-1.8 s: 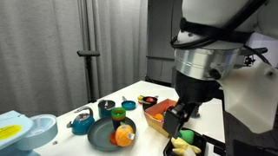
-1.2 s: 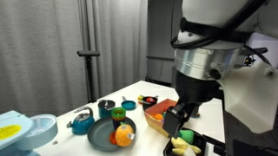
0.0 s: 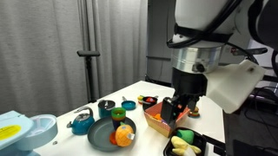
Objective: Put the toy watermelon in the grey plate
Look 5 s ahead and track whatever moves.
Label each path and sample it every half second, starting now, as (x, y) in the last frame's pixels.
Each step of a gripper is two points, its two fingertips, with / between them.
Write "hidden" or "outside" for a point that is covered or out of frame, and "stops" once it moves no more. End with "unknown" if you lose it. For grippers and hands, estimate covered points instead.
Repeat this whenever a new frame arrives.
gripper: (189, 108)/(171, 124) (186, 97)/(167, 106) (184, 95)/(165, 102) (185, 96)/(165, 103) (179, 93)/(159, 99) (172, 94)/(154, 97) (172, 95)/(157, 99) (181, 104)/(167, 108) (184, 110)/(171, 116) (181, 107)/(168, 113) (174, 111)/(161, 116)

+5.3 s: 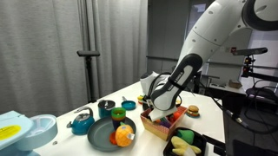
toy watermelon slice: (165, 120) (163, 116) (168, 106) (161, 102) (148, 101) (141, 99) (137, 101) (133, 105) (125, 104) (122, 105) (122, 112)
red checkered basket: (163, 120) (162, 119) (164, 116) stops
red toy strawberry: (169, 116) (167, 112) (168, 101) (166, 96) (163, 96) (160, 96) stops
gripper: (169, 121)/(156, 126) (165, 117)/(158, 120) (170, 104)/(170, 104) (163, 98)/(163, 98) (150, 93)/(150, 93) (138, 92)/(137, 92) (137, 94)/(137, 95) (136, 100)/(135, 100) (125, 97)/(125, 97) (121, 98)/(121, 98) (120, 98)/(119, 99)

